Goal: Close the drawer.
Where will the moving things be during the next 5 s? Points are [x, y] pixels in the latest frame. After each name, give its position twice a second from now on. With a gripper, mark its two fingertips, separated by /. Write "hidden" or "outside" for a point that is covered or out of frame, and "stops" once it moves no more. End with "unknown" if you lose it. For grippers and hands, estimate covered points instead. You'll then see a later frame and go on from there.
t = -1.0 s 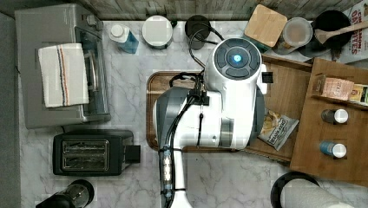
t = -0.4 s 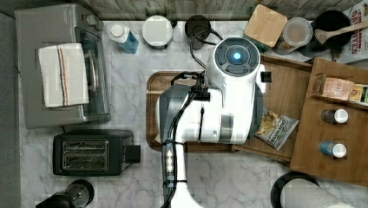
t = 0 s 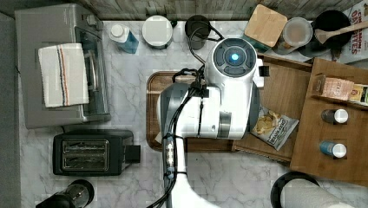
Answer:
wooden drawer: [276, 107] [276, 107] [276, 107] [276, 107] [276, 107] [278, 108] [290, 111] [310, 116] [322, 118] stops
gray bag of chips: [269, 124] [269, 124] [269, 124] [269, 124] [269, 124] [271, 125] [279, 127] hidden hidden hidden hidden
gripper: [218, 90]/[214, 87] [218, 87]/[214, 85] [221, 82]/[217, 80] [219, 88]/[215, 86] [220, 89]/[216, 88] [226, 94]/[222, 94] [236, 96]/[232, 96] [268, 103]/[264, 101] [285, 108]/[281, 107] stops

